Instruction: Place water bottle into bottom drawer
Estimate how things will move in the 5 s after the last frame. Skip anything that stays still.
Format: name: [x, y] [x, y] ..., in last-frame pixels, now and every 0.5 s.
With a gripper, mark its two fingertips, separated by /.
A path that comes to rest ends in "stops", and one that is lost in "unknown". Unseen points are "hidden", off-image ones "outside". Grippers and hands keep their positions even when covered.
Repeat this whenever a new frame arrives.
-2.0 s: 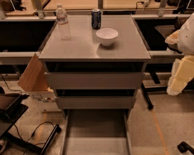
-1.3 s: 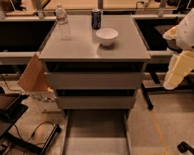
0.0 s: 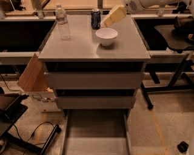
clear plastic water bottle: [63, 23] [63, 23] [63, 23] [63, 23] [63, 23] [63, 23] [63, 23] [61, 23] [62, 18] [64, 11] [67, 4]
robot gripper with yellow fingers: [103, 26]/[102, 23] [89, 25]/[88, 22] [74, 26]/[75, 23] [62, 27]/[64, 24] [57, 25]/[60, 21] [52, 23]/[57, 17] [48, 21]/[57, 14] [51, 20]/[59, 15] outside outside outside

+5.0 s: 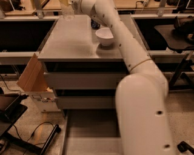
clear plastic water bottle: [67, 4] [79, 0] hidden [78, 9] [85, 34] [90, 54] [88, 61] [88, 81] [87, 93] [86, 101] [85, 109]
robot gripper with yellow fingers: outside outside outside outside [75, 28]/[92, 23] [81, 51]/[96, 45] [80, 58]/[95, 52] [80, 79]/[92, 71] [79, 91]/[90, 83] [79, 100]/[89, 92] [79, 108]/[88, 100]

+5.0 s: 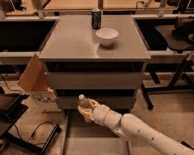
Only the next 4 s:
clear plastic water bottle: [85, 109] [83, 115] [82, 121] [80, 128] [78, 135] [79, 133] [83, 128] [82, 129] [81, 130]
robot gripper with yellow fingers: [79, 108]/[88, 100] [77, 115]/[85, 107] [76, 121]/[83, 114] [75, 128]/[80, 120] [74, 134]/[79, 127] [75, 133]/[80, 125] [79, 127]/[84, 120] [78, 129]/[82, 121] [76, 131]/[81, 122]

